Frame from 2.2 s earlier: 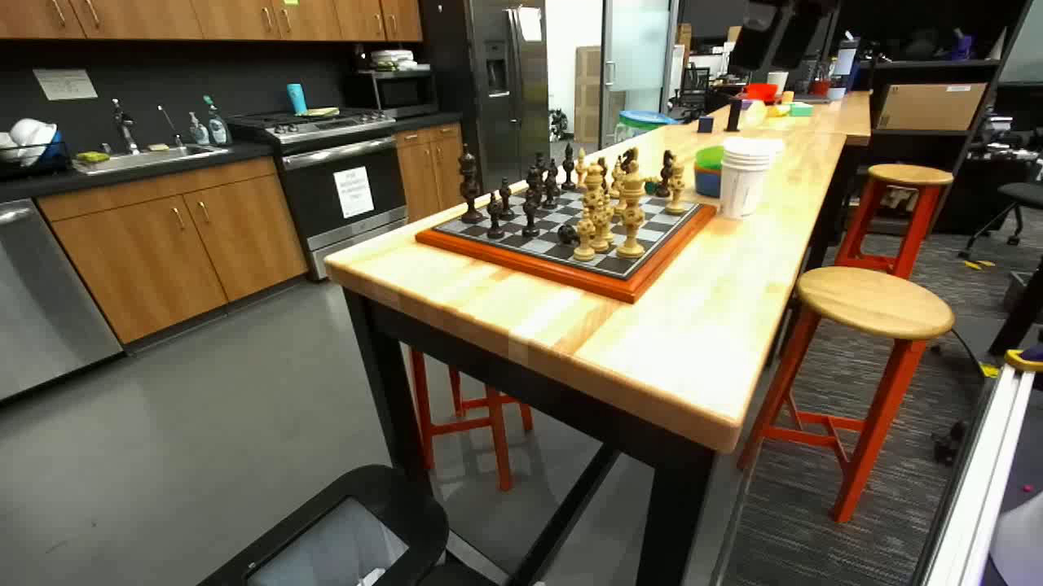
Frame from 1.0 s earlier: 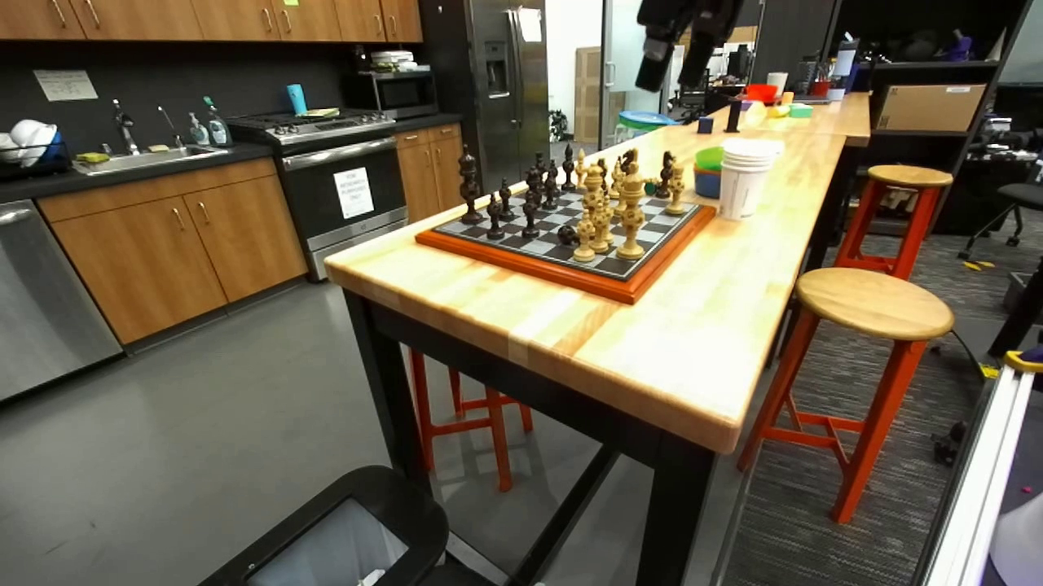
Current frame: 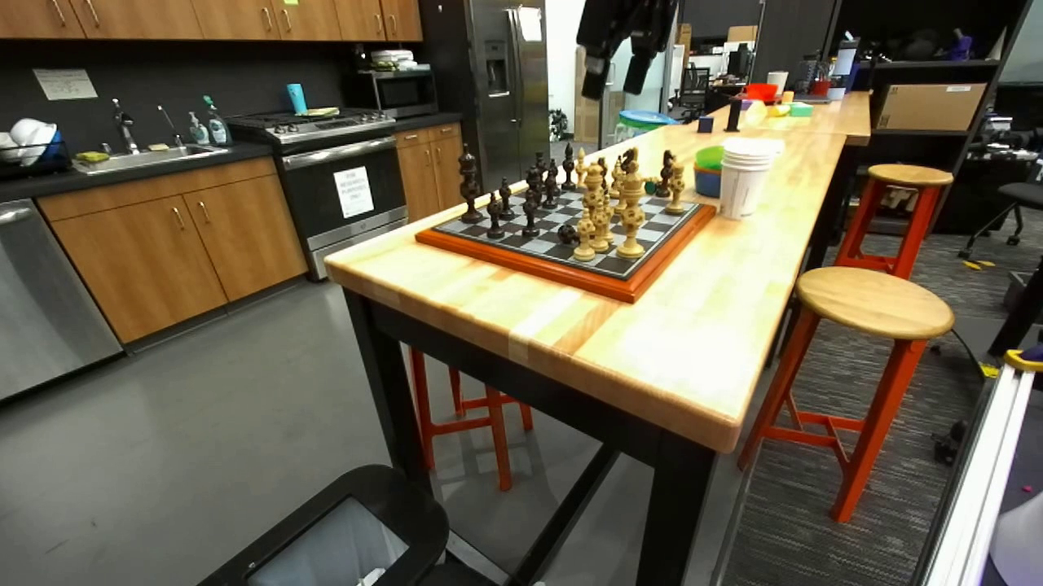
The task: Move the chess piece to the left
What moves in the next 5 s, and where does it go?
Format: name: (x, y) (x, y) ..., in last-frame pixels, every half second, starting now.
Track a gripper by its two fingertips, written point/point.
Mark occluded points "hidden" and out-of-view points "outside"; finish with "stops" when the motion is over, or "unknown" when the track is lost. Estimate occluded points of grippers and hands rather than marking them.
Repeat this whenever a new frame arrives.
gripper: (627, 98)/(591, 103) (582, 96)/(548, 100) (566, 101)/(532, 106) (569, 106)/(534, 111) (559, 117)/(525, 122) (555, 120)/(521, 125) (560, 128)/(528, 133) (556, 137)/(524, 142) (554, 147)/(522, 152) (552, 150)/(521, 154) (542, 162)/(528, 164)

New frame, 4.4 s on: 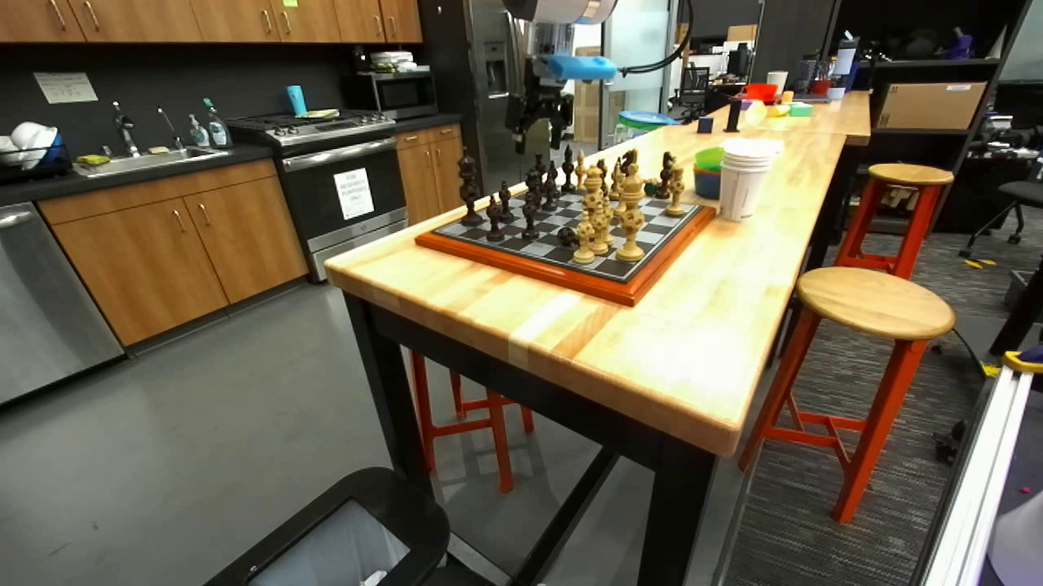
black chess piece: (539, 174) (539, 174) (539, 173) (538, 168) (518, 143) (495, 126) (498, 138) (502, 151) (507, 166) (504, 173) (501, 176)
gripper: (553, 148)/(521, 153) (543, 160)/(526, 163) (538, 162)/(532, 163) (537, 157)/(530, 158) (517, 129)/(510, 129) (494, 113)/(487, 113) (497, 126)/(490, 126) (501, 139)/(494, 139) (503, 157)/(497, 157) (499, 168)/(493, 168) (497, 169)/(491, 170)

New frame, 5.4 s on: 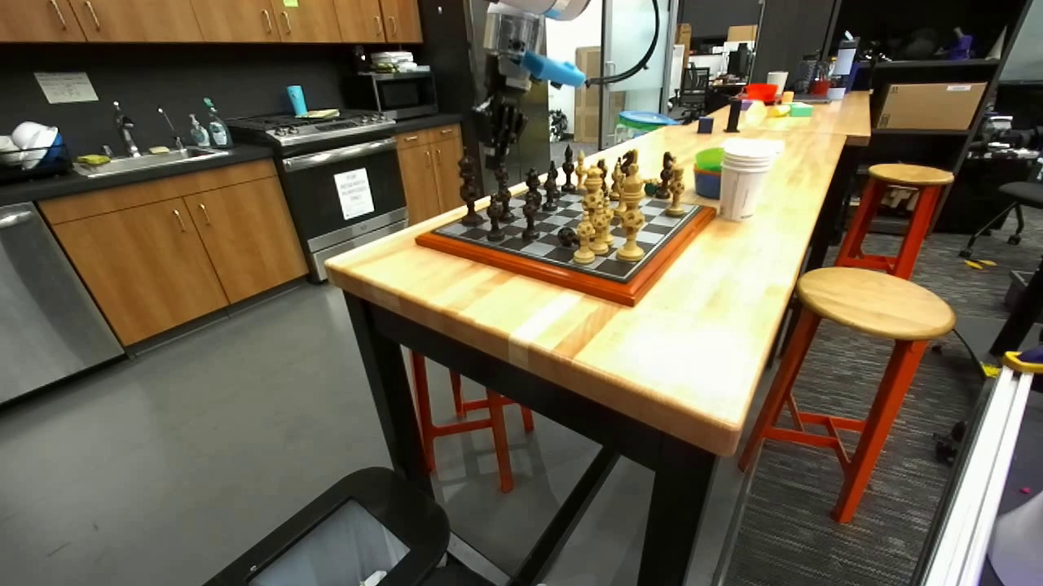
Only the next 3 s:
gripper: (497, 168)/(491, 168) (496, 172)/(490, 173) (495, 176)/(489, 176) (500, 173)/(485, 175) (505, 151)/(477, 154) (546, 85)/(518, 89) (615, 32)/(587, 36)

